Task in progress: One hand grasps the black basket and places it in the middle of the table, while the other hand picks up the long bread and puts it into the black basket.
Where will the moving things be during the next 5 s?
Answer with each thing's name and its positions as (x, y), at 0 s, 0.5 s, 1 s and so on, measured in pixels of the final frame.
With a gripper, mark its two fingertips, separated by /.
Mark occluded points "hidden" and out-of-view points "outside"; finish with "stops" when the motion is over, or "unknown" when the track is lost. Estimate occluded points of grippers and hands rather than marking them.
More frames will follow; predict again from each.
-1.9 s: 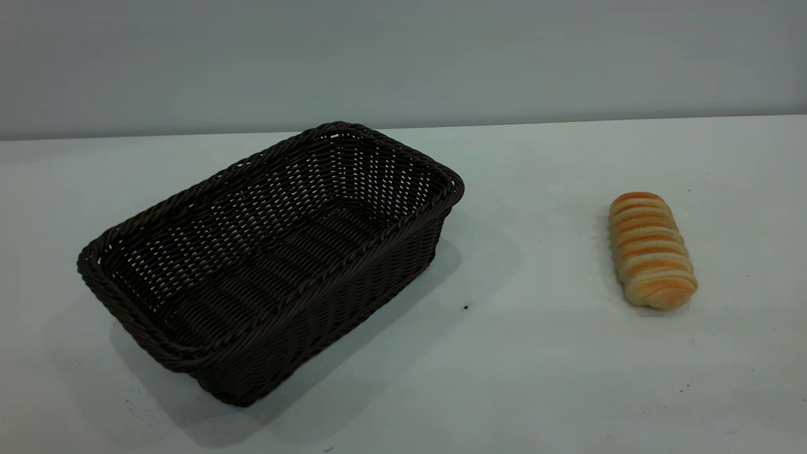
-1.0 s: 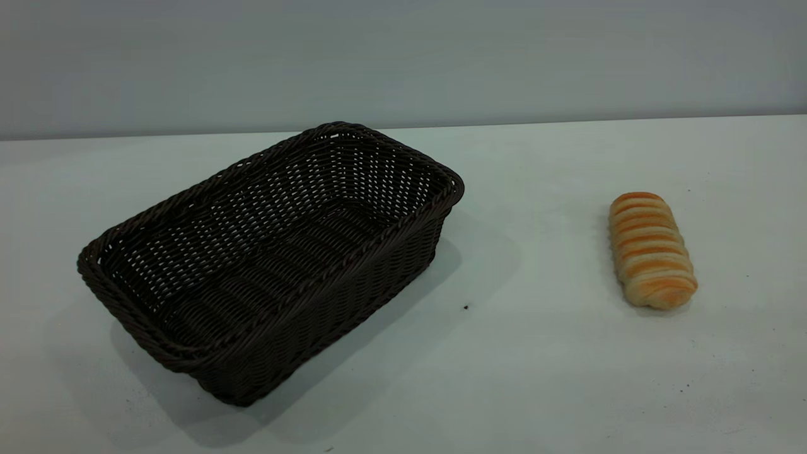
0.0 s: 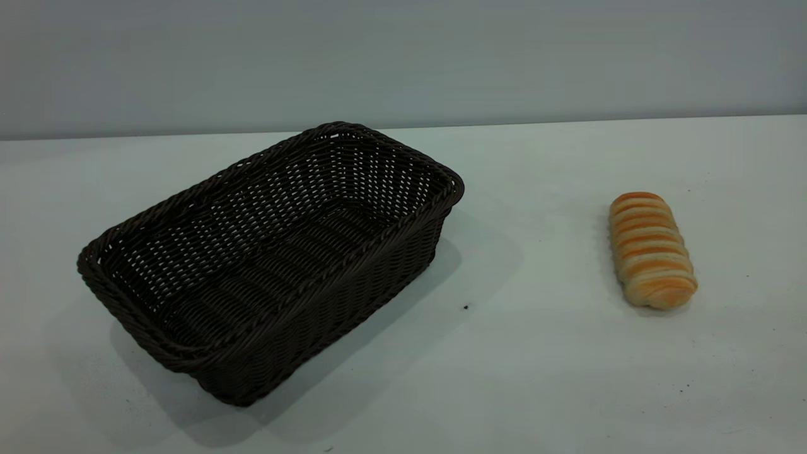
black wicker basket: (271, 259) (271, 259) (271, 259) (271, 259) (271, 259) (283, 258) (306, 244) (314, 250) stops
robot's left gripper: outside outside outside (71, 288)/(123, 251) (100, 320)/(146, 286) (154, 358)/(180, 338) (191, 256)/(204, 251) (168, 266)/(182, 263) (145, 252)/(198, 244) (30, 77)/(99, 75) outside
robot's right gripper: outside outside outside outside outside outside outside outside outside outside (762, 153)/(803, 153)

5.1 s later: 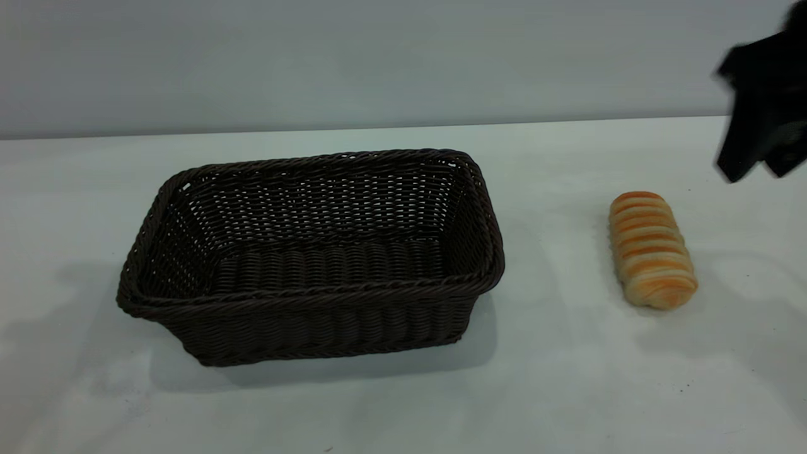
long ridged bread: (652, 251) (642, 212) (632, 173) (444, 149) (374, 259) (385, 261) stops
robot's right gripper: (730, 168)/(770, 164) (635, 253)/(667, 247) (664, 250)/(668, 249) (436, 143)/(441, 141) (462, 159)/(498, 149) (800, 89)/outside outside outside outside outside outside

